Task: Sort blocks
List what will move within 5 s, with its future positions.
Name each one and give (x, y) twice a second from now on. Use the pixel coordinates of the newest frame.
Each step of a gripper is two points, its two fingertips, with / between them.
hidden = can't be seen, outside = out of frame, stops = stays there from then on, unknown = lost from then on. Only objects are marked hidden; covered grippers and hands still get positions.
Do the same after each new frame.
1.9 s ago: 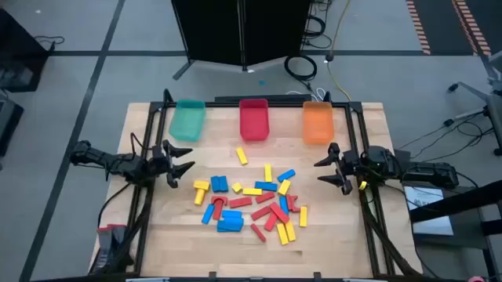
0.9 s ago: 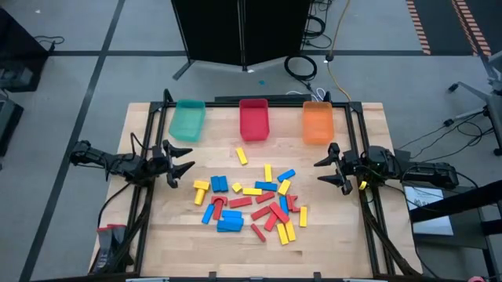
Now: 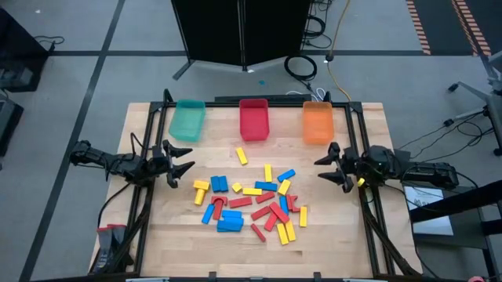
robot's left gripper: (193, 152)/(195, 163) (189, 145)/(192, 157) (170, 133)/(168, 145) (164, 142)/(155, 155) (176, 133)/(173, 144) (187, 137)/(189, 150) (187, 139)/(191, 151) (183, 140)/(188, 151) (185, 142)/(191, 153) (188, 145)/(195, 156) (188, 146)/(195, 157)
robot's right gripper: (318, 175)/(314, 164) (390, 132)/(379, 122) (333, 131)/(328, 119) (305, 148)/(303, 139) (301, 184)/(302, 177) (313, 212)/(312, 202) (316, 218)/(310, 209) (307, 221)/(301, 212) (305, 224)/(298, 216) stops

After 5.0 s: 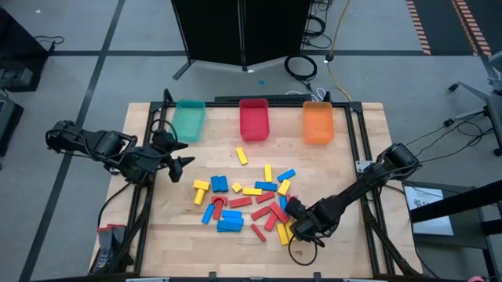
yellow block: hidden hidden hidden hidden (311, 133) (315, 115) (319, 121) (320, 127) stops
robot's right gripper: (307, 222)/(299, 216) (304, 221)/(301, 218) (302, 221)/(300, 217) (290, 205)/(290, 200) (309, 134)/(312, 132) (318, 114)/(321, 113) (316, 120)/(320, 119) (316, 118)/(325, 115) (283, 136)/(285, 133) (280, 183)/(278, 174) (283, 185)/(277, 173)

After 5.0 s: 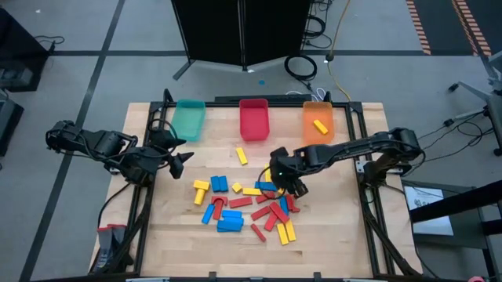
yellow block: (284, 187) hidden hidden hidden hidden hidden hidden hidden (314, 134) hidden hidden
red arch block: (294, 204) (302, 211) (310, 218) (318, 225) stops
robot's right gripper: (283, 185)/(277, 173) (289, 195)/(280, 185) (289, 192)/(285, 188) (286, 186)/(283, 181) (290, 144)/(290, 138) (317, 128)/(321, 125) (315, 126)/(320, 124) (312, 126)/(323, 122) (271, 124)/(275, 116) (245, 162)/(245, 153) (242, 153)/(247, 147)

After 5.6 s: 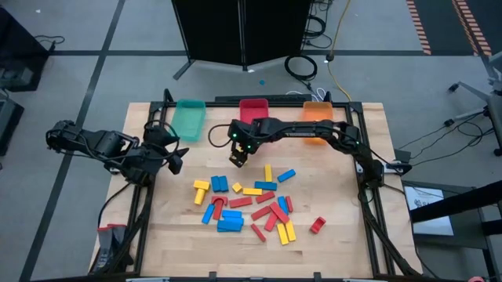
yellow block: (242, 156) hidden hidden hidden hidden hidden hidden (315, 123) stops
robot's right gripper: (237, 157)/(244, 149) (237, 157)/(244, 149) (240, 163)/(247, 155) (239, 165)/(246, 158) (244, 164)/(246, 161) (242, 163)/(243, 159) (284, 138)/(286, 133) (320, 134)/(324, 132) (317, 129)/(320, 128) (312, 129)/(323, 126) (294, 114)/(302, 111)

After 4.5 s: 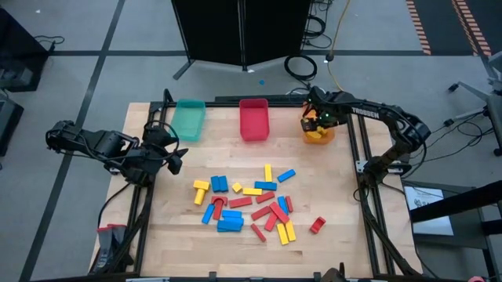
robot's right gripper: (312, 129)/(323, 126) (294, 114)/(302, 111) (283, 181)/(282, 170) (295, 197)/(301, 187) (291, 215)/(300, 210) (288, 229)/(298, 224) (287, 235)/(296, 230) (288, 232)/(298, 229) (296, 231)/(299, 230) (299, 223)/(301, 222) (317, 160)/(319, 159)

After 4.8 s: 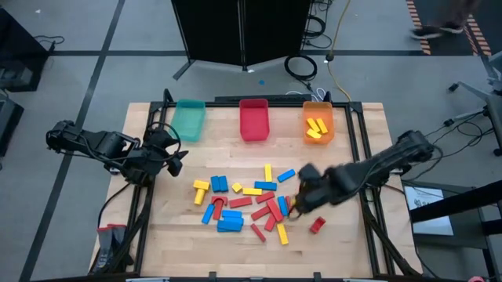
robot's right gripper: (306, 190)/(308, 189) (334, 128)/(336, 127) (323, 116)/(325, 115) (324, 121)/(325, 121) (320, 128)/(322, 128) (312, 117)/(320, 113) (288, 158)/(290, 151) (285, 207)/(292, 202) (282, 225)/(289, 219) (280, 238)/(288, 232) (276, 234)/(287, 227)

